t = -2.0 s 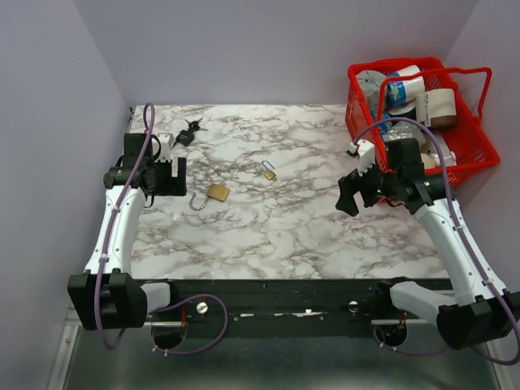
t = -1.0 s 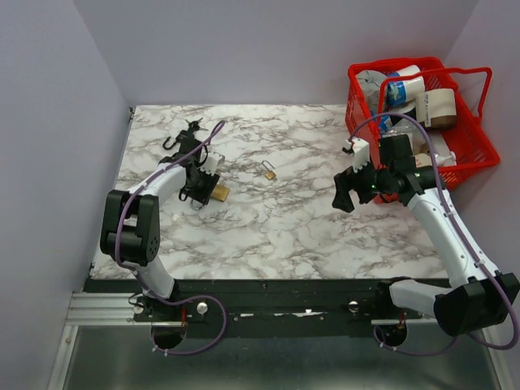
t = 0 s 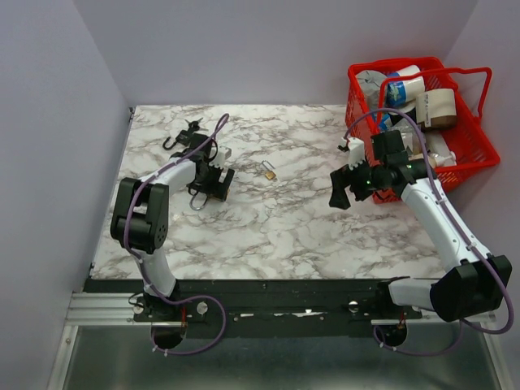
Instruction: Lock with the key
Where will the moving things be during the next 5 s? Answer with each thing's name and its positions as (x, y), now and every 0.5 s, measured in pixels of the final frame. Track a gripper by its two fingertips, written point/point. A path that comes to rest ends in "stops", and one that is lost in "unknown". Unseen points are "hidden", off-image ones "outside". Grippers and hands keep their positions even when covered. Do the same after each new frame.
large brass padlock: (214, 195) (214, 195) (214, 190) hidden hidden hidden hidden hidden (271, 206) (284, 191) (289, 193)
robot's left gripper: (205, 191)/(226, 199) (210, 190)/(226, 196) (211, 190)/(226, 197) (238, 176)/(250, 192) (265, 189)/(270, 211) (269, 193)/(273, 215) (271, 196)/(274, 218) (271, 197)/(274, 219) (259, 182)/(266, 213) (233, 174)/(243, 206) (251, 175)/(257, 202)
robot's right gripper: (331, 203)/(350, 190) (331, 203)/(350, 190) (327, 199)/(347, 188) (310, 188)/(326, 186) (286, 188)/(298, 188) (270, 203)/(277, 202) (270, 206)/(273, 206) (268, 210)/(271, 210) (273, 208)/(273, 208) (291, 197)/(290, 194) (295, 200)/(294, 196)

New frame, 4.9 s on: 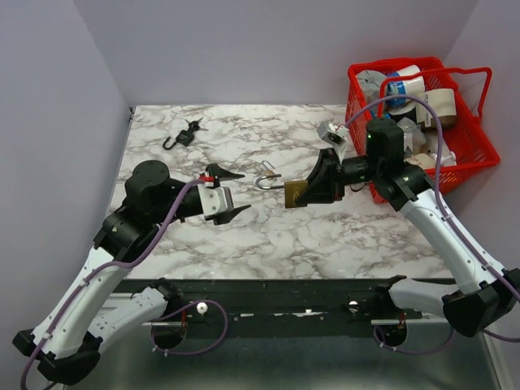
large brass padlock: (289, 192) (288, 199) (290, 201) (293, 201) (294, 200) (293, 201) (287, 203) (282, 201) (278, 177) stops
robot's left gripper: (247, 178)/(253, 205) (269, 186)/(271, 203) (267, 193)/(268, 200) (273, 208)/(273, 209) (275, 211)/(275, 212) (276, 212)/(276, 213) (274, 216)/(275, 217) (272, 211)/(273, 215) (257, 167)/(263, 179) (262, 169)/(264, 175) (266, 172)/(267, 180)
robot's right gripper: (295, 199)/(294, 195) (294, 205)/(292, 201) (296, 209)/(295, 204) (299, 207)/(297, 202) (299, 206)/(298, 200) (296, 206)/(295, 200) (288, 209)/(287, 203) (284, 205)/(284, 200) (282, 180)/(282, 176) stops

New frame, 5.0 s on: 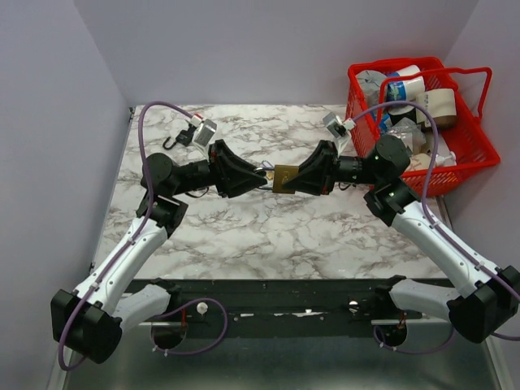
large brass padlock: (279, 179) (279, 163) (279, 130) (277, 119) (276, 116) (271, 141) (271, 156) (270, 157) (259, 152) (241, 178) (224, 218)
small metal key: hidden hidden hidden hidden hidden (287, 155) (282, 170) (282, 171) (281, 182) (284, 194) (283, 200)
robot's left gripper: (266, 172)/(267, 179) (267, 159)/(268, 165) (271, 110)/(272, 110) (271, 102)/(272, 101) (272, 98)/(273, 97) (269, 121)/(269, 121) (268, 135)/(268, 135) (268, 136)/(268, 136) (263, 138)/(263, 138) (247, 153)/(247, 153) (229, 226)/(229, 226)
robot's right gripper: (282, 182)/(282, 178) (282, 166)/(282, 164) (282, 133)/(283, 132) (278, 122)/(279, 122) (277, 119)/(279, 120) (281, 143)/(287, 143) (283, 174)/(284, 169) (282, 175)/(282, 174) (283, 183)/(283, 183) (288, 200)/(288, 200) (288, 205)/(288, 205)

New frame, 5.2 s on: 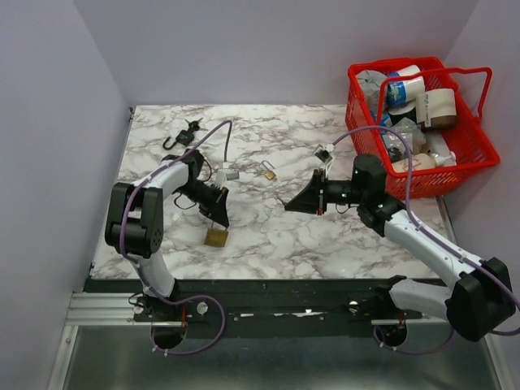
large brass padlock: (217, 234) (216, 223) (214, 214) stops
small metal key: (282, 202) (279, 201) (275, 198) (269, 193) (263, 188) (261, 187) (263, 188) (263, 188) (264, 189) (261, 203) (240, 232)
robot's left gripper: (229, 224)/(229, 224) (226, 205)/(226, 205) (222, 203)/(227, 205) (206, 170)/(219, 178) (238, 162)/(239, 163) (258, 172)/(258, 172) (263, 179)/(263, 180) (257, 174)/(258, 175) (264, 180)/(264, 180) (262, 193)/(262, 193) (244, 225)/(244, 225)
robot's right gripper: (285, 206)/(285, 206) (280, 205)/(280, 205) (279, 205)/(279, 205) (273, 205)/(273, 205) (263, 191)/(263, 191) (262, 191)/(262, 191) (263, 191)/(263, 191) (265, 193)/(265, 193) (264, 189)/(264, 189) (264, 196)/(273, 192) (277, 213)/(290, 204)

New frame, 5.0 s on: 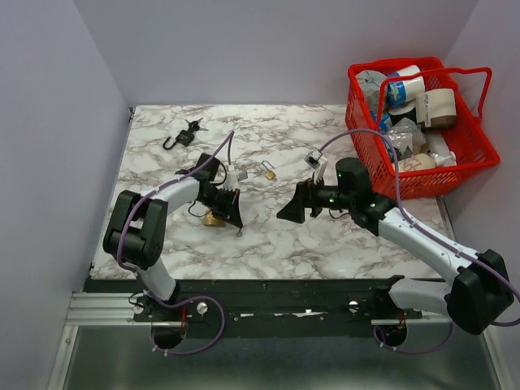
small brass padlock: (269, 171) (269, 171) (269, 171) (269, 171) (269, 171) (269, 171) hidden hidden hidden (274, 167) (273, 193)
small metal key: (240, 232) (237, 224) (236, 220) stops
robot's left gripper: (243, 225)/(243, 225) (238, 216)/(238, 216) (232, 209)/(239, 210) (216, 163)/(235, 169) (200, 145)/(221, 149) (203, 149)/(223, 152) (205, 153)/(225, 155) (204, 152)/(224, 155) (205, 153)/(224, 153) (221, 167)/(232, 172) (245, 179)/(252, 197)
robot's right gripper: (278, 214)/(291, 204) (278, 214)/(291, 204) (277, 213)/(290, 203) (270, 176)/(288, 168) (265, 172)/(279, 164) (264, 177)/(276, 169) (266, 179)/(276, 172) (267, 179)/(273, 174) (276, 177)/(276, 176) (283, 174)/(283, 173) (281, 197)/(281, 196)

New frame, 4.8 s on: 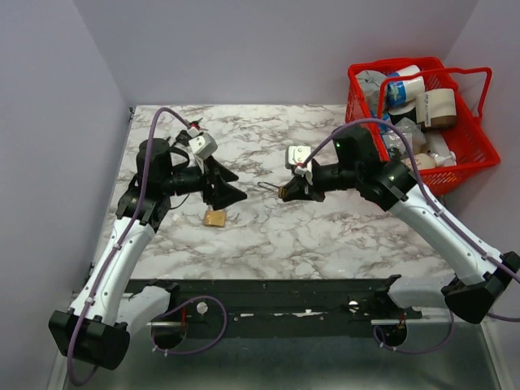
small brass padlock: (275, 189) (272, 201) (273, 202) (274, 202) (274, 200) (275, 197) (279, 199) (280, 201) (283, 207) (283, 211) (284, 213)
robot's left gripper: (239, 177)/(247, 194) (254, 186)/(258, 201) (258, 193)/(262, 213) (264, 193)/(267, 205) (268, 200)/(268, 200) (263, 198)/(263, 198) (268, 200)/(268, 200) (270, 202)/(270, 202) (272, 207)/(272, 207) (275, 212)/(275, 212) (280, 214)/(280, 214)
robot's right gripper: (284, 192)/(284, 192) (281, 203)/(281, 202) (282, 205)/(281, 205) (282, 204)/(282, 203) (283, 202)/(282, 200) (291, 223)/(292, 187) (290, 219)/(290, 189) (287, 206)/(287, 202) (289, 215)/(288, 210) (289, 221)/(288, 217) (290, 222)/(289, 218)

